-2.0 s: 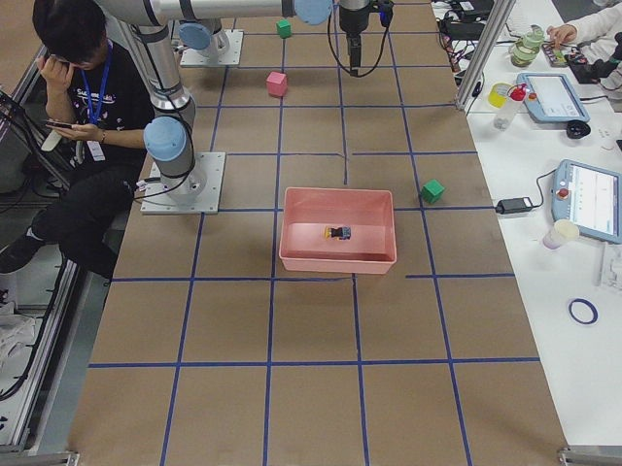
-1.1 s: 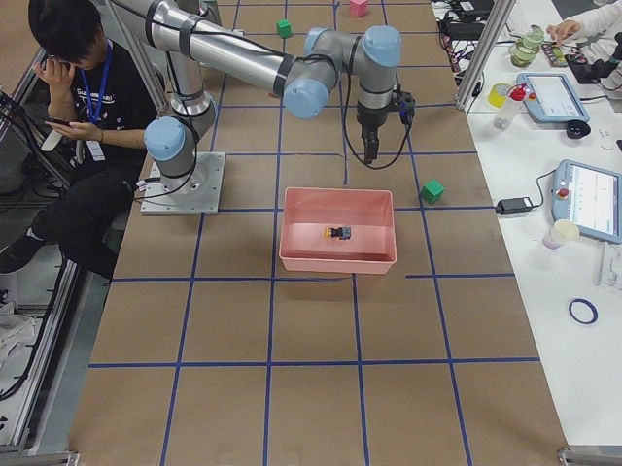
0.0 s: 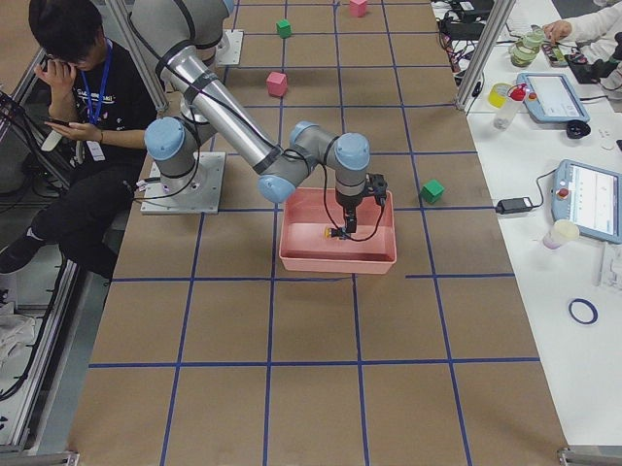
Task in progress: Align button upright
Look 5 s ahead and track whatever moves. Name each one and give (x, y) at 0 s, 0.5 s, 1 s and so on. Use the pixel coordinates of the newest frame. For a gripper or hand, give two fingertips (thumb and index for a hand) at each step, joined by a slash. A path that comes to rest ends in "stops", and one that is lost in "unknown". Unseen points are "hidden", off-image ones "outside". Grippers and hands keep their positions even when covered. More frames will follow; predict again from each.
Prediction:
yellow-capped push button: (337, 233) (337, 233) (337, 233) (337, 233) (337, 232) (343, 222) (353, 203) (364, 185) (366, 144) (357, 95) (347, 83)
white-sleeved person's hand: (552, 39)/(544, 33) (554, 41)/(546, 35) (556, 43)/(548, 38) (557, 44)/(549, 39) (555, 40)/(546, 36) (553, 37)/(545, 32) (552, 35)/(543, 29) (550, 32)/(542, 26) (551, 34)/(543, 27) (557, 41)/(548, 35) (565, 46)/(556, 40)
robot's right gripper: (347, 207)/(349, 232) (345, 211)/(347, 235) (346, 215)/(347, 240) (344, 218)/(346, 243) (342, 219)/(343, 242) (343, 226)/(343, 237) (347, 225)/(348, 235) (366, 199)/(368, 210) (377, 137)/(379, 146) (362, 89)/(364, 96) (354, 82)/(354, 89)

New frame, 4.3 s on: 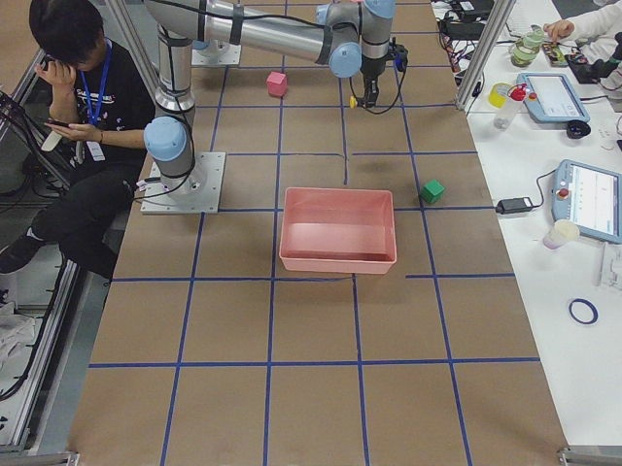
yellow-capped push button: (362, 101) (349, 84) (346, 88) (343, 93) (341, 96) stops
seated person's left-side hand: (72, 69)/(56, 61) (72, 69)/(56, 61) (72, 69)/(56, 61) (60, 75)/(47, 69) (45, 82)/(35, 80) (31, 131)/(24, 137) (19, 182)/(14, 195) outside outside outside outside
seated person's right-side hand: (69, 125)/(50, 126) (69, 125)/(50, 126) (69, 125)/(50, 126) (69, 127)/(51, 129) (70, 130)/(53, 132) (67, 162)/(53, 167) (64, 200)/(53, 207) (62, 236)/(53, 244) (61, 272)/(52, 280) (59, 306)/(52, 315) (61, 305)/(53, 315)
white-sleeved person's hand: (553, 38)/(544, 31) (564, 47)/(556, 42) (563, 38)/(554, 31) (568, 38)/(560, 30) (577, 41)/(568, 33) stops
robot's left gripper: outside outside outside outside outside outside outside/(331, 3) (328, 10)/(327, 23) (329, 38)/(330, 51) (330, 65)/(333, 78) (332, 85)/(334, 98)
robot's right gripper: (368, 101)/(370, 109) (355, 80)/(356, 87) (352, 88)/(352, 95) (348, 92)/(349, 99) (346, 95)/(347, 102) (344, 96)/(345, 104) (346, 85)/(349, 100) (356, 80)/(359, 98) (348, 57)/(350, 76) (345, 48)/(348, 68) (345, 50)/(348, 69)

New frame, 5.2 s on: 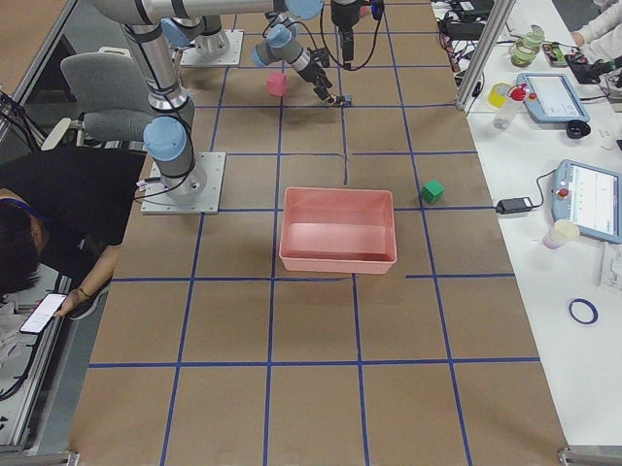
yellow-capped push button: (340, 100) (340, 100) (342, 98) (344, 95) (346, 87) (346, 84) (345, 87) (345, 90) (344, 93) stops
robot's left gripper: (333, 88)/(334, 101) (334, 94)/(335, 106) (336, 97)/(337, 107) (345, 94)/(345, 100) (347, 84)/(348, 90) (340, 80)/(344, 84) (339, 89)/(347, 91) (340, 89)/(350, 89) (341, 92)/(350, 93) (338, 92)/(354, 94) (346, 67)/(368, 69)

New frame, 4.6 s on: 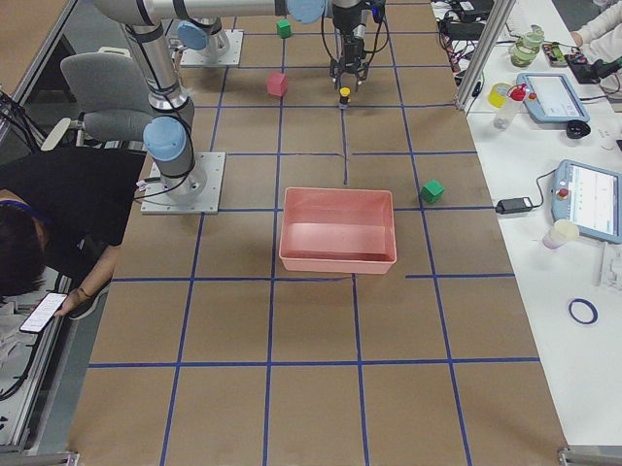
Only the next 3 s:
robot's left gripper: (339, 89)/(356, 91) (346, 58)/(368, 60) (336, 11)/(350, 16) outside outside stops

